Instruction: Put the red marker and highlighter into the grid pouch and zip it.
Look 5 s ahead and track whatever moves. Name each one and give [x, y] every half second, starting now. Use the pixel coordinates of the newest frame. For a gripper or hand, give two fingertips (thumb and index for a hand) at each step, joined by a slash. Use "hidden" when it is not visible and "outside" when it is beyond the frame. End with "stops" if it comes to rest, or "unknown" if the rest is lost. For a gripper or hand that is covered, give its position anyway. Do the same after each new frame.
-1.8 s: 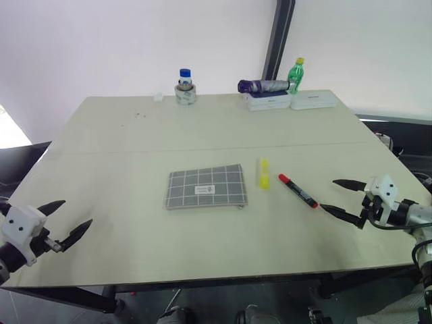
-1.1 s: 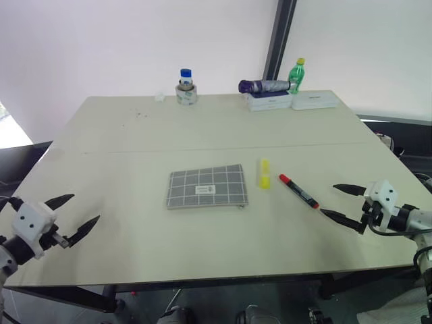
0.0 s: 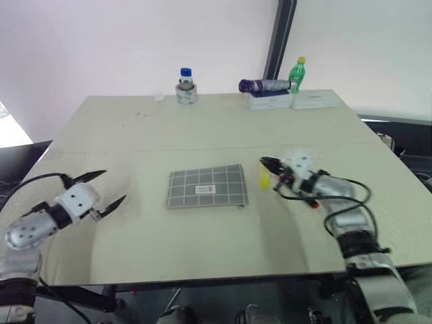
gray grid pouch: [207, 188] [207, 188] [201, 191] [195, 194] [190, 197] [189, 198] [188, 195] [186, 178] [186, 168] stops
left gripper: [106, 171]/[126, 195] [144, 176]/[151, 203] [153, 179]/[157, 206] [158, 185]/[160, 212] [162, 192]/[159, 220] [166, 202]/[163, 219] [165, 207]/[164, 211] [161, 189]/[160, 194] [159, 177]/[158, 184] stops
right gripper: [261, 157]/[259, 160] [248, 161]/[247, 164] [236, 165]/[235, 168] [229, 167]/[229, 170] [226, 168]/[225, 170] [225, 169]/[224, 171] [225, 167]/[225, 170] [232, 168]/[221, 179] [231, 168]/[212, 182] [223, 171]/[213, 178] [215, 178]/[213, 180]
human hand: outside outside [401, 275]/[398, 287] [402, 277]/[400, 288] [405, 281]/[402, 291] [413, 290]/[410, 298] [426, 299]/[421, 305] [417, 305]/[419, 316] [412, 308]/[417, 322] stops

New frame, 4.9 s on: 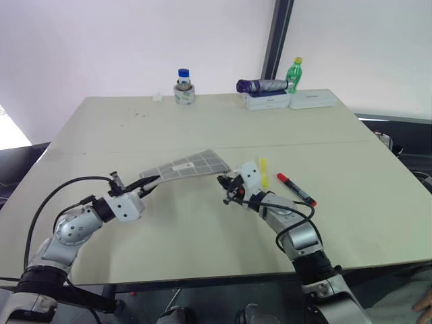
gray grid pouch: [187, 167] [186, 163] [184, 158] [191, 170] [195, 175] [188, 171] [184, 165] [186, 159] stops
left gripper: [161, 176]/[159, 183] [164, 181]/[164, 188] [168, 186]/[168, 193] [170, 185]/[170, 192] [173, 184]/[173, 190] [165, 180]/[166, 186] [159, 175]/[160, 181] [157, 171]/[159, 176] stops
right gripper: [219, 176]/[217, 178] [199, 187]/[197, 189] [178, 198]/[177, 200] [170, 196]/[169, 198] [158, 200]/[157, 202] [177, 193]/[172, 213] [204, 178]/[198, 199] [240, 161]/[231, 166] [267, 169]/[250, 170] [293, 195]/[268, 193] [286, 181]/[262, 182]
human hand: [412, 308]/[417, 322] [412, 308]/[416, 322] [411, 307]/[416, 321] [412, 308]/[418, 321] [412, 308]/[417, 321] [412, 308]/[418, 321] [412, 308]/[417, 321] [411, 307]/[417, 321] [414, 312]/[421, 322] [416, 316]/[426, 323] [416, 315]/[426, 323]

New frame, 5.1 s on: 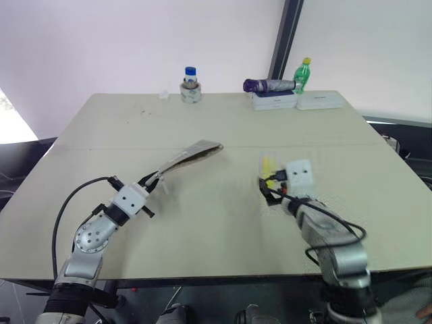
gray grid pouch: [187, 158] [188, 158] [190, 157] [185, 153] [178, 149] [178, 151] [184, 154] [190, 162] [197, 168] [199, 170] [200, 172]
yellow highlighter: [269, 173] [260, 169] [251, 165] [245, 163] [243, 164] [245, 162] [251, 155] [239, 163] [225, 169] [219, 171] [214, 172]
left gripper: [158, 171]/[161, 176] [159, 171]/[162, 176] [160, 171]/[163, 176] [156, 167]/[159, 173] [149, 163]/[152, 169] [149, 166]/[152, 171] [154, 169]/[156, 174] [160, 173]/[163, 178] [168, 179]/[171, 184] [168, 177]/[171, 181] [167, 175]/[170, 179]
right gripper: [283, 176]/[260, 178] [279, 176]/[259, 176] [275, 176]/[258, 175] [265, 172]/[247, 172] [252, 166]/[233, 165] [252, 165]/[239, 165] [256, 157]/[249, 162] [246, 161]/[239, 170] [234, 165]/[229, 177] [226, 164]/[223, 185] [218, 163]/[216, 193]
human hand: [416, 315]/[425, 323] [416, 315]/[425, 323] [416, 315]/[425, 323] [414, 313]/[422, 323] [411, 309]/[417, 322] [412, 310]/[418, 322] [414, 309]/[419, 322] [417, 307]/[423, 318] [420, 305]/[427, 315] stops

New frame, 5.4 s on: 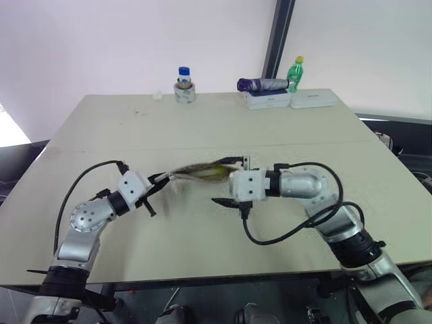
gray grid pouch: [202, 173] [203, 175] [204, 175] [205, 175] [205, 175] [207, 176] [211, 178] [215, 181] [218, 181] stops
red marker: hidden [301, 191] [301, 191] [296, 190] [270, 186] [240, 187] [225, 185] [210, 184] [217, 184] [226, 184] hidden
left gripper: [167, 173]/[170, 178] [168, 173]/[171, 178] [170, 174]/[173, 179] [171, 176]/[173, 181] [171, 175]/[173, 181] [172, 176]/[175, 182] [181, 179]/[183, 184] [190, 182]/[192, 186] [194, 183]/[195, 188] [199, 184]/[200, 189] [187, 185]/[191, 193]
right gripper: [211, 163]/[211, 199] [248, 165]/[242, 189] [285, 179]/[278, 190] [297, 188]/[293, 192] [273, 183]/[269, 190] [243, 184]/[240, 192] [228, 177]/[226, 194] [213, 169]/[212, 196] [208, 179]/[203, 201] [198, 190]/[187, 205] [217, 194]/[212, 200]
human hand: [420, 304]/[427, 314] outside outside outside outside outside outside outside outside [416, 317]/[427, 323] outside

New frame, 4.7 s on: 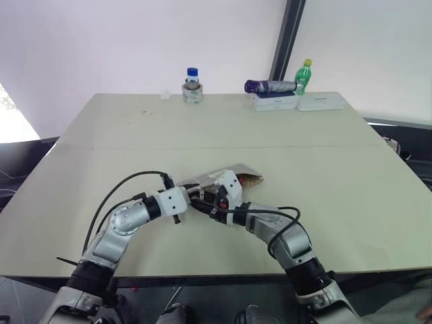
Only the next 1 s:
gray grid pouch: [223, 180] [220, 184] [216, 188]
left gripper: [200, 184]/[201, 190] [179, 185]/[184, 195] [159, 186]/[166, 200]
right gripper: [193, 196]/[189, 201] [233, 192]/[228, 199] [272, 189]/[267, 196]

